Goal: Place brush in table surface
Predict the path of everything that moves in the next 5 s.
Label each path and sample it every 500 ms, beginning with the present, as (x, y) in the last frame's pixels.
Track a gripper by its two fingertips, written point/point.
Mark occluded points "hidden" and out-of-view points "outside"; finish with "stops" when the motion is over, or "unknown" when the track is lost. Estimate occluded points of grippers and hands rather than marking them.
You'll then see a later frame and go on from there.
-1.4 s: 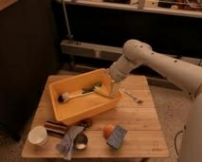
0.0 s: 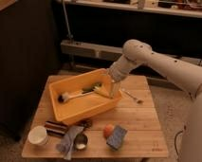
robot's right gripper: (108, 95)/(99, 76) (108, 95)/(99, 76) (102, 90)/(93, 71) (88, 82)/(77, 65) (82, 81)/(71, 65) (82, 88)/(72, 72) (79, 94)/(68, 79) (76, 98)/(66, 83) (76, 102)/(66, 89) (76, 105)/(67, 93) (73, 101)/(69, 97)

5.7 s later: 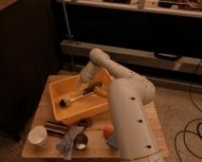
robot's right gripper: (75, 91)/(75, 90) (79, 82)/(77, 79) (79, 90)/(71, 78) (79, 95)/(67, 79) (75, 97)/(64, 81) (71, 99)/(60, 85) (72, 101)/(60, 88) (73, 102)/(64, 87) (72, 105)/(63, 90) (69, 105)/(60, 91) (70, 106)/(62, 92)

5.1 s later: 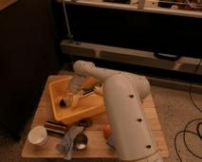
white dish brush with black bristles: (78, 97) (78, 97) (78, 97) (78, 96) (78, 96) (78, 96) (79, 96) (78, 94) (78, 91) (78, 90) (80, 90)
robot's right gripper: (70, 106)/(62, 92) (68, 108)/(60, 96) (64, 106)/(61, 102) (64, 104)/(62, 102) (64, 104)/(62, 102) (64, 104)/(62, 102) (64, 104)/(62, 102) (64, 103)/(62, 101) (62, 100)/(61, 97) (62, 98)/(60, 96) (66, 105)/(64, 103)

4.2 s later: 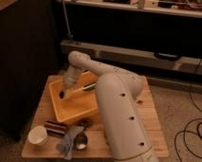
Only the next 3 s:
white dish brush with black bristles: (78, 90) (79, 90) (80, 90) (82, 90) (88, 84) (102, 91) (119, 100)
robot's right gripper: (62, 98)/(60, 95) (63, 101)/(62, 99) (67, 106)/(65, 103) (66, 99)/(64, 97) (71, 90)/(69, 88) (83, 97)/(81, 94) (101, 105)/(99, 101)

